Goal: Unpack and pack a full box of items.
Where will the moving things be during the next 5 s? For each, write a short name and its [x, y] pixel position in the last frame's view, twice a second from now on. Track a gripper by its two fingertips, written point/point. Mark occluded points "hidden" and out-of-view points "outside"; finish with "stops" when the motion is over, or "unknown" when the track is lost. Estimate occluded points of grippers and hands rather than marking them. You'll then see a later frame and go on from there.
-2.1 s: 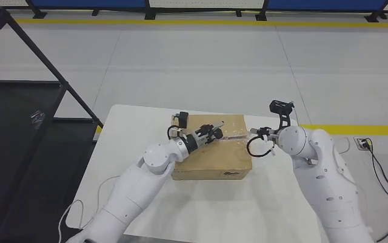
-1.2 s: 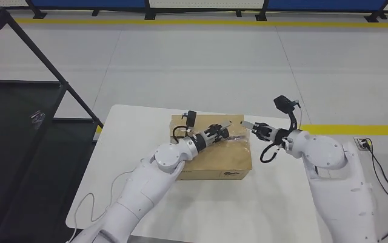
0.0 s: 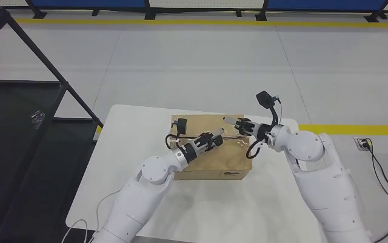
robot's left gripper: [219, 137]/[222, 128] [216, 139]/[220, 131] [213, 140]/[215, 132] [206, 138]/[207, 131] [180, 135]/[177, 127] [159, 131]/[153, 124] [152, 132]/[146, 125] [146, 136]/[138, 129] [142, 139]/[134, 132] [141, 141]/[132, 134] [144, 141]/[134, 134]
robot's right gripper: [223, 118]/[242, 126] [224, 123]/[245, 131] [230, 124]/[252, 134] [239, 111]/[257, 126] [226, 111]/[238, 126] [226, 120]/[234, 137] [217, 119]/[228, 136] [199, 120]/[213, 135] [188, 120]/[203, 134] [182, 121]/[196, 134] [187, 111]/[201, 124]

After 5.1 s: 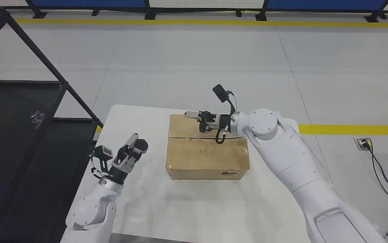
robot's left gripper: [144, 141]/[135, 133] [144, 142]/[135, 134] [147, 144]/[139, 136] [150, 145]/[142, 136] [152, 129]/[139, 120] [170, 137]/[160, 112] [160, 119]/[173, 107] [159, 103]/[183, 108] [162, 103]/[189, 121] [164, 98]/[182, 131] [165, 103]/[180, 135]
robot's right gripper: [185, 113]/[201, 125] [181, 117]/[200, 127] [178, 120]/[196, 130] [180, 123]/[190, 132] [198, 122]/[206, 125] [204, 130]/[214, 128] [213, 123]/[217, 120] [221, 121]/[224, 121] [221, 121]/[223, 120] [228, 124]/[228, 124] [228, 125]/[229, 125]

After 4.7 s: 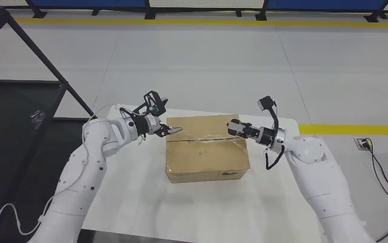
robot's left gripper: [164, 97]/[182, 130] [170, 102]/[180, 137] [181, 110]/[185, 131] [187, 122]/[187, 122] [182, 124]/[182, 124] [177, 133]/[177, 133] [173, 134]/[174, 138] [158, 116]/[170, 151] [120, 111]/[152, 131] [135, 118]/[164, 135] [150, 111]/[174, 136]
robot's right gripper: [228, 125]/[229, 125] [229, 126]/[230, 126] [233, 127]/[232, 128] [234, 127]/[233, 128] [231, 124]/[230, 125] [225, 123]/[225, 124] [216, 123]/[217, 127] [212, 122]/[215, 128] [198, 117]/[209, 124] [185, 123]/[196, 125] [176, 117]/[192, 120]

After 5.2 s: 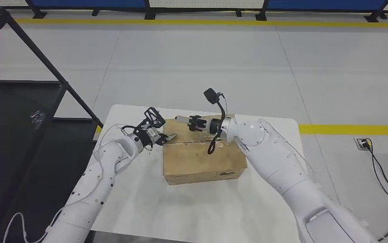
robot's left gripper: [154, 110]/[177, 136] [153, 104]/[178, 128] [141, 102]/[171, 123] [115, 109]/[149, 124] [119, 117]/[152, 130] [123, 120]/[154, 134] [124, 121]/[155, 134] [123, 120]/[154, 133] [123, 118]/[154, 131] [123, 117]/[154, 130] [124, 113]/[155, 128]
robot's right gripper: [176, 118]/[191, 122] [180, 116]/[193, 125] [176, 125]/[187, 133] [169, 130]/[181, 136] [158, 134]/[174, 138] [152, 131]/[168, 140] [156, 129]/[170, 139] [174, 125]/[186, 138] [185, 123]/[197, 136] [199, 120]/[210, 134] [223, 121]/[231, 138]

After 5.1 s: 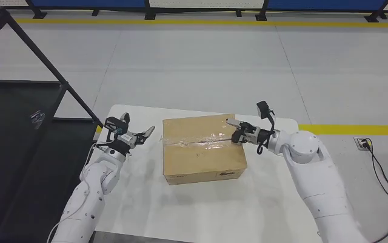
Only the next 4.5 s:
robot's left gripper: [123, 113]/[155, 128] [124, 113]/[155, 127] [125, 114]/[156, 128] [138, 112]/[170, 134] [134, 121]/[164, 138] [125, 124]/[156, 137] [134, 129]/[163, 143] [134, 134]/[162, 146] [114, 126]/[147, 135] [102, 121]/[138, 128]
robot's right gripper: [227, 119]/[234, 136] [243, 116]/[243, 135] [240, 120]/[240, 139] [245, 116]/[242, 133] [241, 115]/[239, 131] [240, 115]/[238, 131] [239, 117]/[237, 133] [249, 117]/[244, 130] [245, 131]/[241, 134] [245, 131]/[241, 134]

